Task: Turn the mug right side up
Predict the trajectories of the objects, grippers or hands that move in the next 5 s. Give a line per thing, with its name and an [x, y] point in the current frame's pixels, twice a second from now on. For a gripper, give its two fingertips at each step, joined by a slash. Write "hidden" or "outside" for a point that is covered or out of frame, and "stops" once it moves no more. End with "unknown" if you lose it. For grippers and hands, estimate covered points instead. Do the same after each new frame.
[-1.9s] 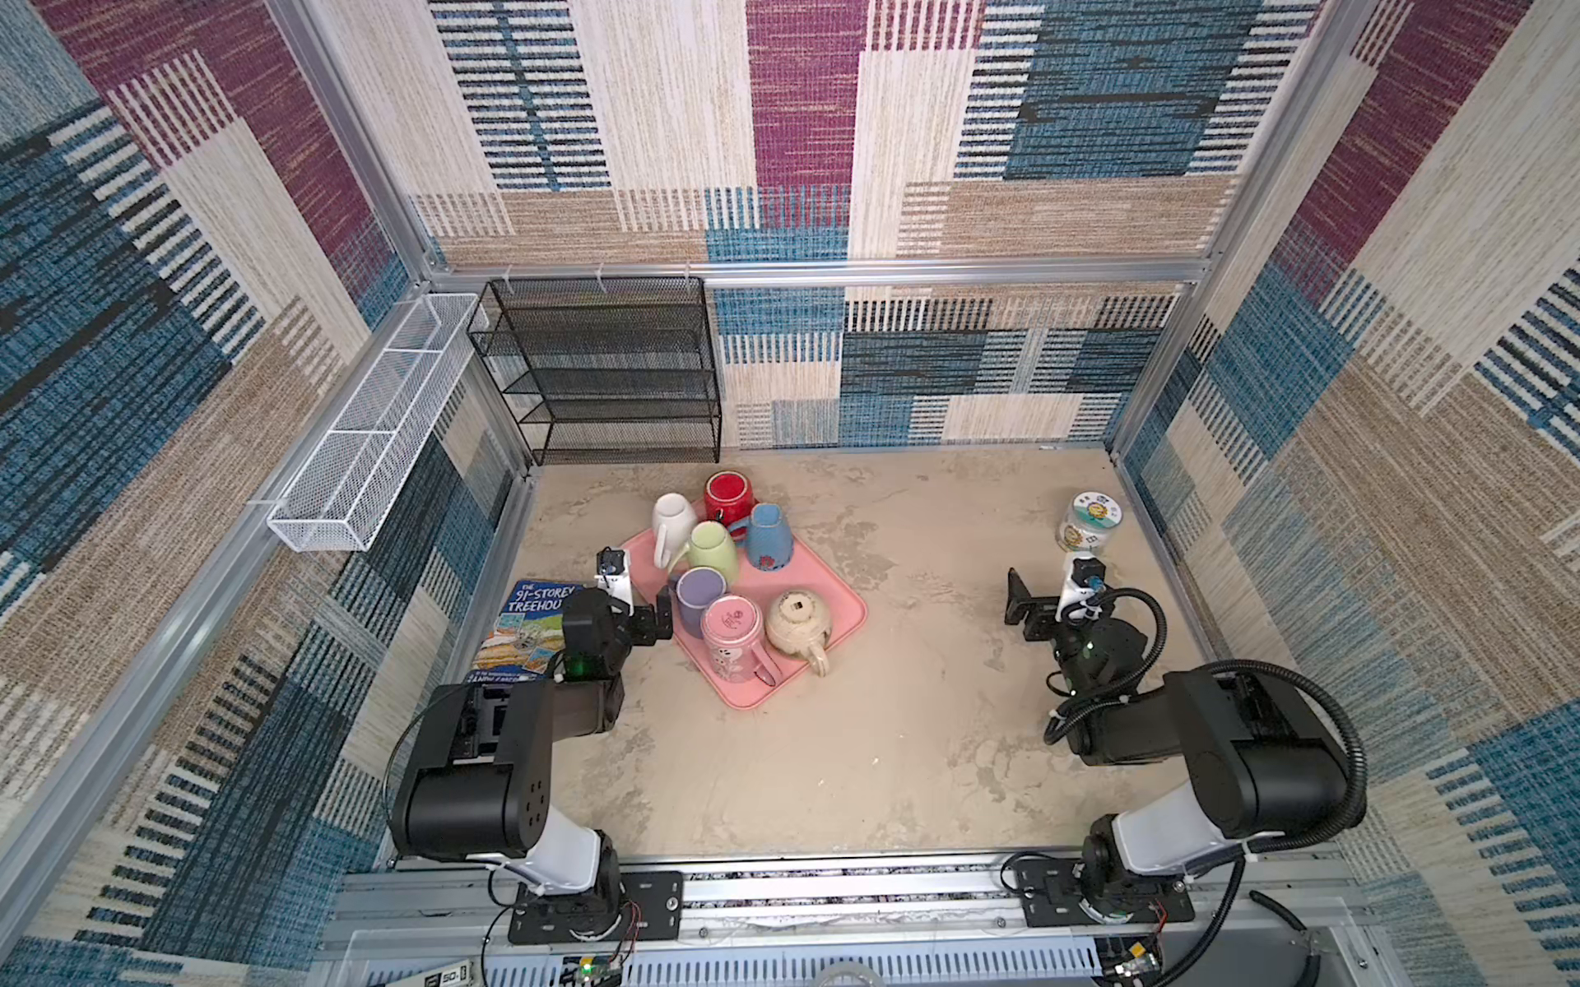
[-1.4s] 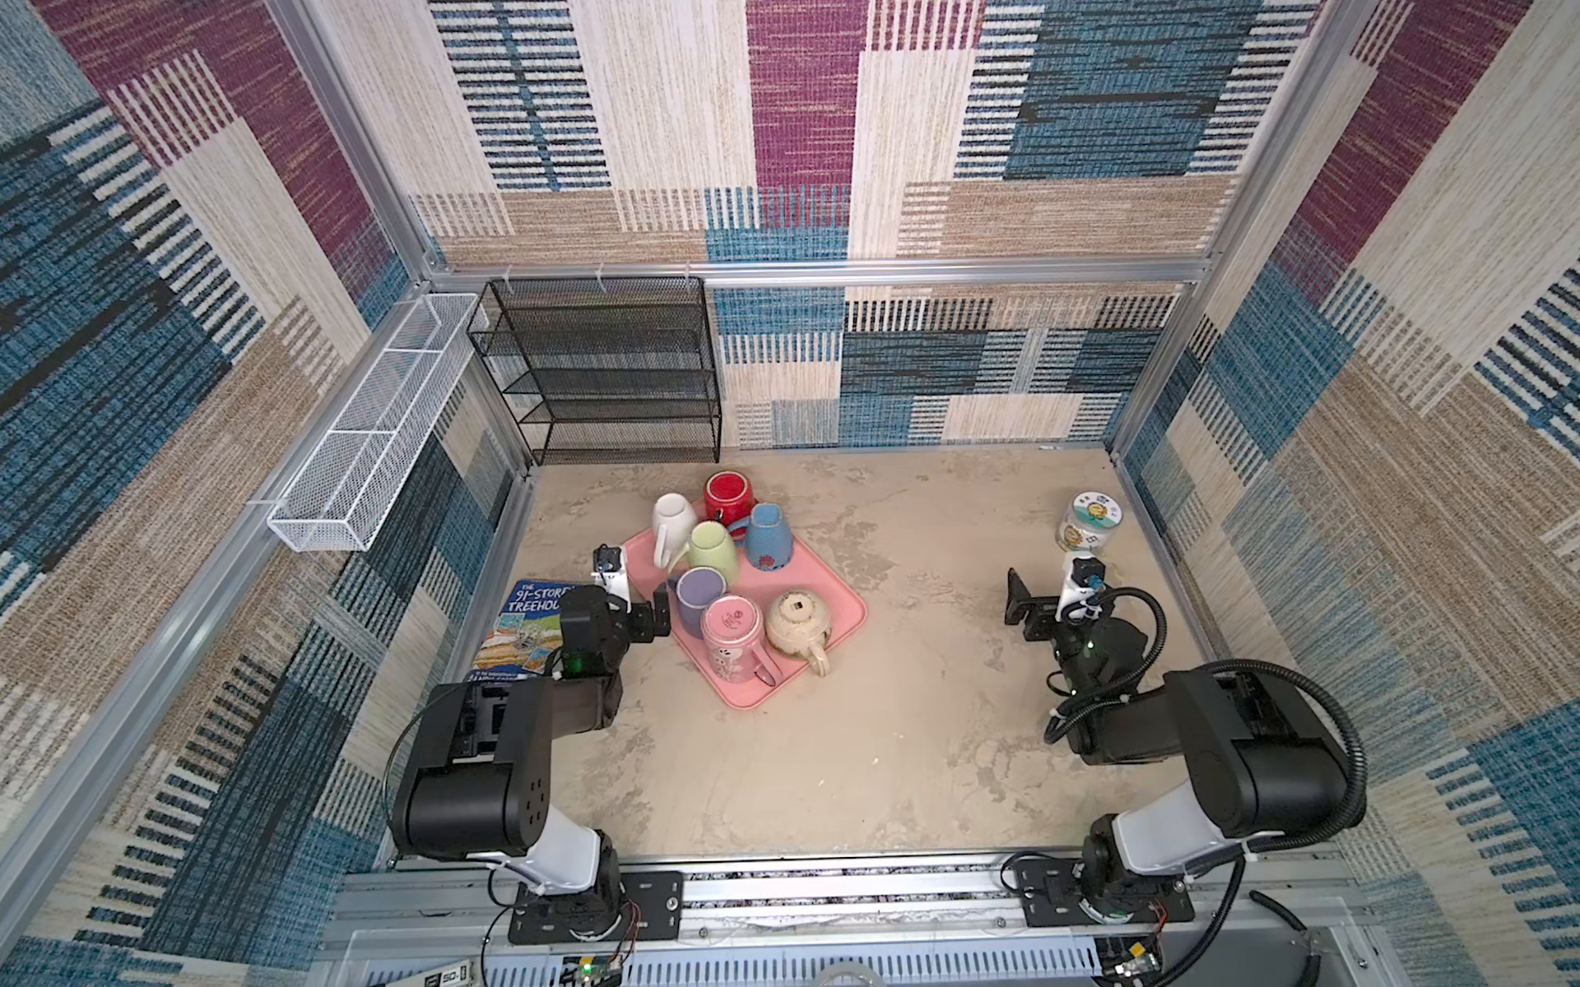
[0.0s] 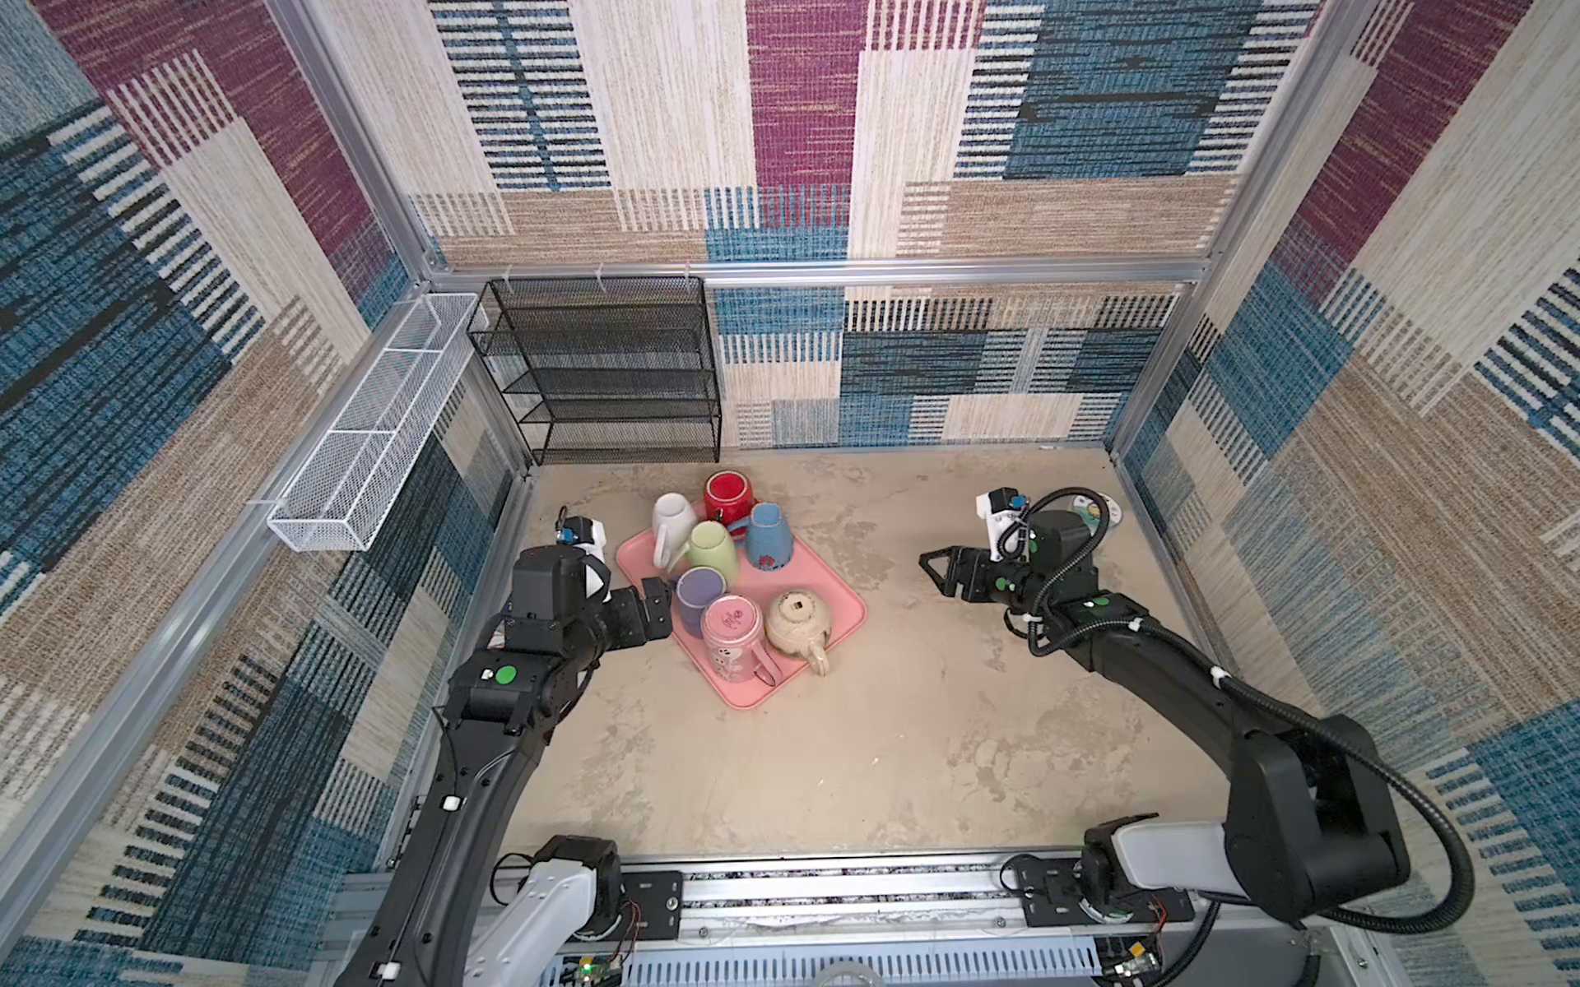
pink tray: [741, 605] [741, 605] [741, 605] [741, 605] [741, 605] [750, 606] [790, 616] [842, 635] [859, 646] stops
white mug: [671, 526] [671, 526] [671, 526] [671, 526] [673, 525] [691, 521] [742, 524] [809, 540] [829, 548] stops
red mug: [728, 501] [728, 501] [728, 501] [728, 501] [731, 500] [751, 500] [804, 514] [872, 542] [896, 555] stops
light green mug: [708, 550] [708, 550] [708, 550] [708, 550] [710, 550] [724, 549] [770, 560] [828, 585] [847, 597] stops
blue mug: [765, 535] [765, 535] [765, 535] [765, 535] [767, 535] [782, 538] [829, 558] [889, 597] [908, 612] stops
purple mug: [701, 597] [701, 597] [701, 597] [701, 597] [702, 597] [710, 595] [746, 601] [795, 623] [810, 632] stops
pink patterned mug: [736, 639] [736, 639] [736, 639] [736, 639] [735, 639] [736, 641] [763, 654] [800, 681] [810, 691] stops
beige teapot: [797, 627] [797, 627] [797, 627] [797, 627] [797, 628] [800, 636] [830, 660] [869, 700] [876, 718] stops
robot's left gripper: [599, 603]/[667, 590] [605, 634]/[672, 620] [618, 636]/[682, 625] [625, 637]/[688, 626] [625, 637]/[688, 626] [629, 639]/[689, 628] [646, 653]/[696, 638] [686, 665]/[726, 655] [728, 643]/[764, 637] [758, 617]/[784, 614] [771, 603]/[790, 601]
robot's right gripper: [921, 559]/[957, 561] [870, 572]/[897, 575] [865, 596]/[888, 596] [847, 606]/[862, 605] [854, 604]/[859, 604] [864, 618]/[867, 617] [903, 653]/[905, 653] [947, 712]/[950, 713] [952, 735]/[955, 735] [947, 723]/[966, 727] [936, 684]/[958, 688]

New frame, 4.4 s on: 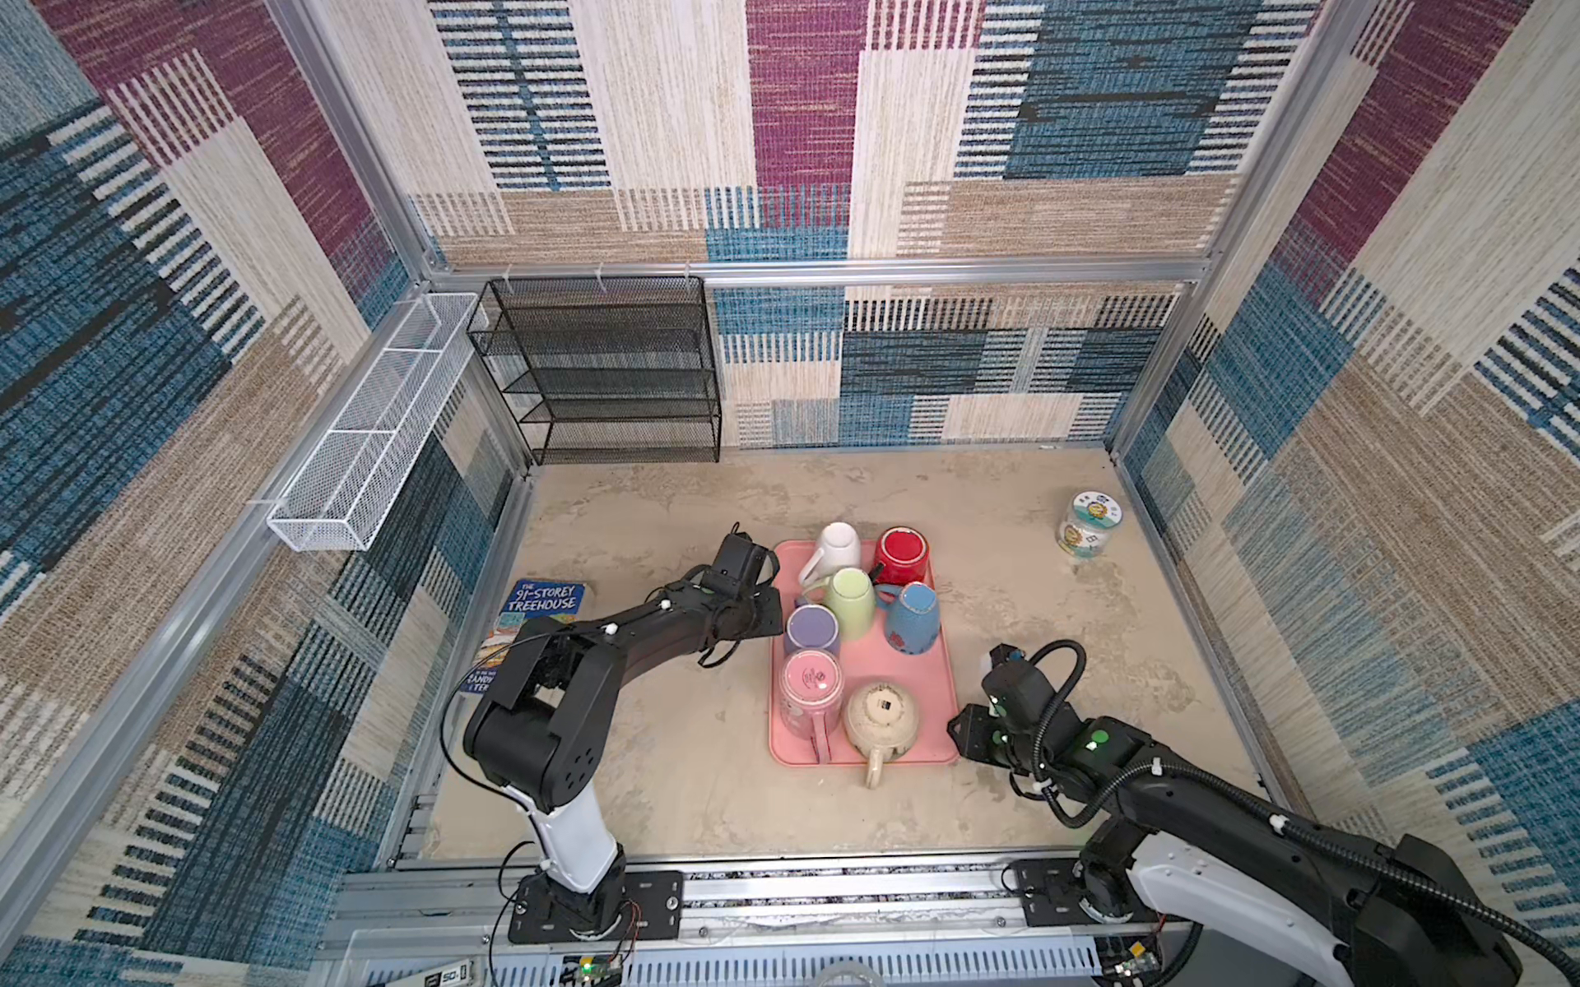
pink tray: [862, 649] [863, 650] [864, 651] [863, 661] [862, 678] stops
purple mug: [812, 634] [814, 636] [815, 637] [814, 649] [812, 666] stops
pink patterned mug: [812, 696] [812, 697] [812, 699] [811, 713] [810, 732] stops
beige teapot: [879, 721] [879, 722] [880, 724] [881, 737] [881, 756] stops
robot's left gripper: [754, 620]/[781, 616] [767, 607]/[788, 604] [774, 601]/[776, 601] [770, 614]/[773, 614] [769, 631]/[771, 631] [758, 628]/[778, 628] [776, 571]/[802, 581] [778, 562]/[795, 577] [808, 572]/[818, 589] stops
robot's right gripper: [948, 729]/[966, 733] [939, 690]/[960, 694] [930, 666]/[952, 669] [919, 643]/[941, 644] [921, 636]/[944, 637] [922, 632]/[948, 632] [909, 630]/[946, 623] stops

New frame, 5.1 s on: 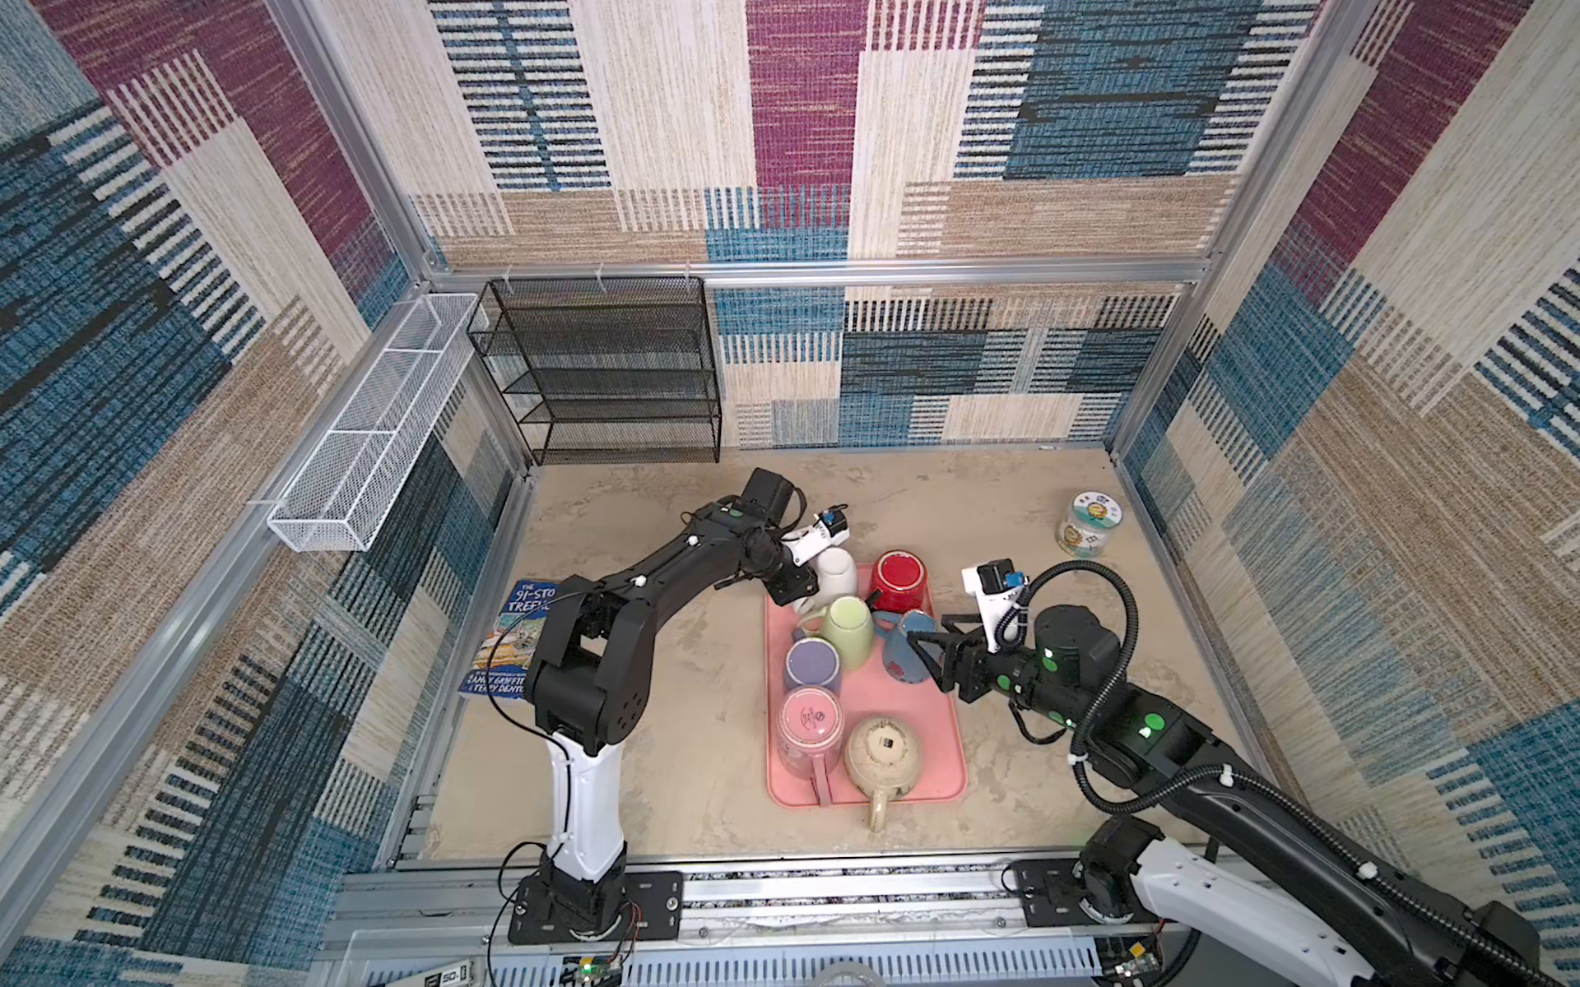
white mug: [829, 580] [829, 579] [829, 577] [829, 570] [828, 546] [834, 515] [830, 498] [827, 482] [826, 469] [832, 469] [842, 466]
robot's left gripper: [806, 577]/[817, 593] [807, 583]/[816, 597] [809, 591]/[812, 595] [803, 594]/[806, 600] [799, 559]/[804, 564] [814, 548]/[819, 552] [818, 546]/[822, 548] [817, 518]/[818, 519] [827, 508]/[828, 510] [838, 510]/[839, 511] [841, 508]/[842, 510]
robot's right gripper: [907, 638]/[940, 622] [907, 640]/[940, 625] [907, 640]/[941, 625] [908, 641]/[941, 626] [906, 643]/[938, 628] [891, 669]/[908, 644] [896, 636]/[902, 612] [881, 563]/[881, 545] [857, 518]/[856, 507] [848, 510]/[846, 505] [848, 509]/[846, 507]

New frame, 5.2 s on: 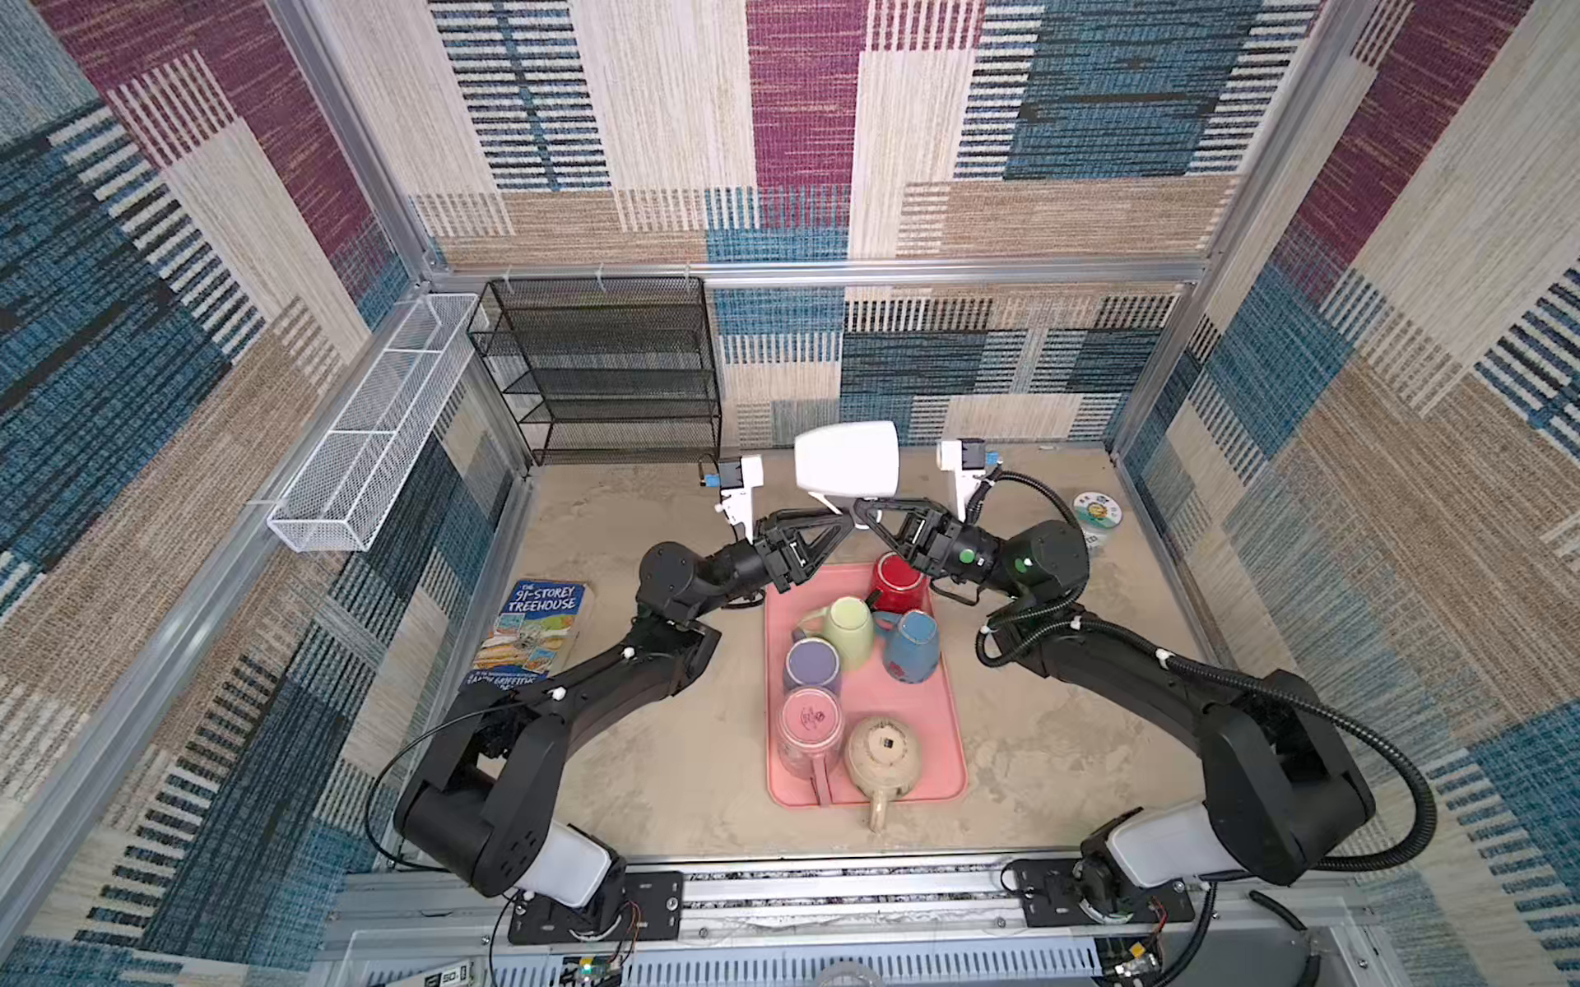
white mug: [847, 464] [876, 432] [922, 461] [960, 481] [997, 500] [1005, 511] stops
robot's left gripper: [845, 511]/[849, 519] [804, 507]/[832, 521] [722, 546]/[785, 556] [711, 582]/[772, 599] [713, 588]/[771, 606] [716, 590]/[773, 608] [726, 593]/[778, 610] [760, 573]/[796, 584] [821, 561]/[845, 577] [846, 574]/[867, 590] [856, 579]/[880, 598]
robot's right gripper: [858, 505]/[858, 503] [888, 475]/[889, 474] [918, 488]/[925, 488] [982, 518]/[990, 518] [1002, 530]/[1010, 530] [1004, 536]/[1012, 536] [994, 534]/[1030, 534] [971, 507]/[1012, 506] [957, 537]/[993, 540] [964, 552]/[994, 558] [971, 551]/[999, 559]

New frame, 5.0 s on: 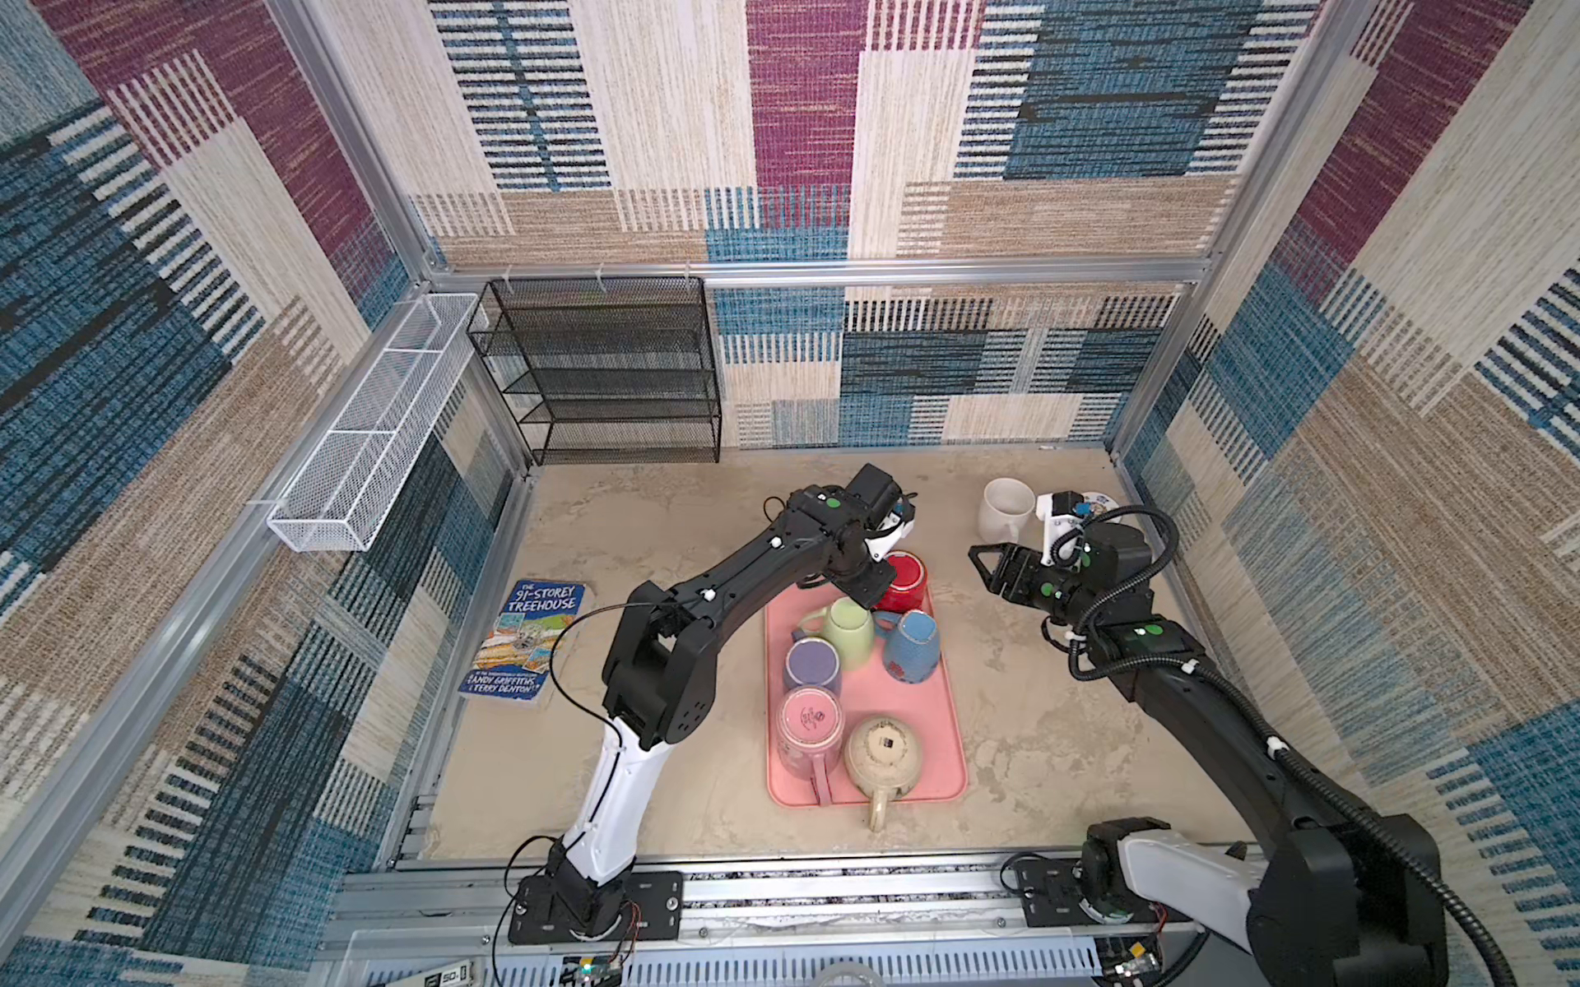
red mug: [899, 582] [899, 582] [900, 582] [900, 581] [899, 580] [896, 575] [896, 553] [873, 520] [830, 505] [810, 487] [812, 478]
robot's left gripper: [856, 579]/[880, 598] [861, 583]/[882, 600] [865, 588]/[883, 603] [868, 590]/[879, 599] [869, 592]/[875, 597] [868, 586]/[873, 591] [864, 567]/[871, 572] [849, 550]/[855, 553] [814, 547]/[819, 548] [802, 531]/[805, 532] [805, 520]/[807, 521]
robot's right gripper: [971, 551]/[999, 559] [970, 551]/[997, 559] [968, 553]/[996, 561] [967, 555]/[995, 563] [966, 553]/[993, 561] [965, 557]/[992, 565] [963, 552]/[990, 557] [952, 572]/[970, 567] [928, 599]/[933, 583] [886, 584]/[884, 569] [861, 554]/[858, 542]

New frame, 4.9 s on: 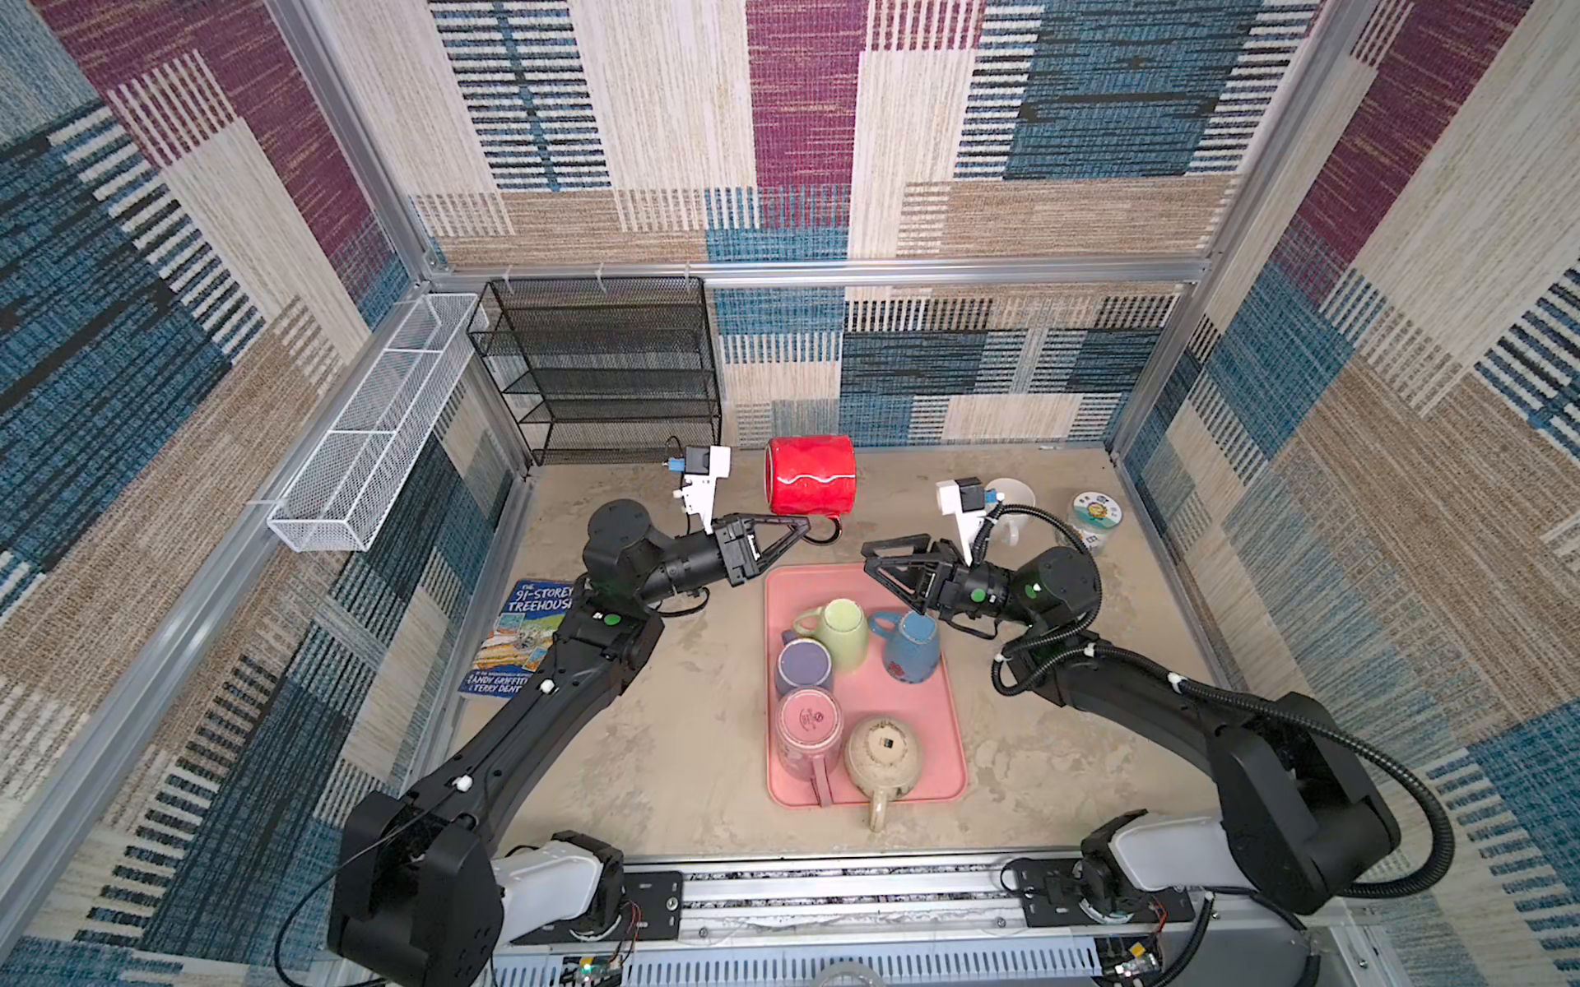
red mug: [812, 479] [812, 476] [814, 474] [815, 476] [837, 474] [884, 439] [913, 479] [936, 493] [943, 508] stops
robot's left gripper: [805, 522]/[807, 523] [807, 519]/[810, 520] [812, 520]/[814, 521] [815, 525]/[820, 527] [797, 537]/[815, 541] [751, 588]/[791, 591] [710, 590]/[769, 599] [694, 602]/[755, 614] stops
robot's right gripper: [867, 564]/[864, 549] [839, 533]/[834, 523] [824, 520]/[823, 518] [826, 522]/[825, 520] [850, 519]/[850, 517] [889, 478]/[893, 479] [917, 509]/[924, 510] [939, 522]/[947, 522] [948, 534]/[956, 534] stops

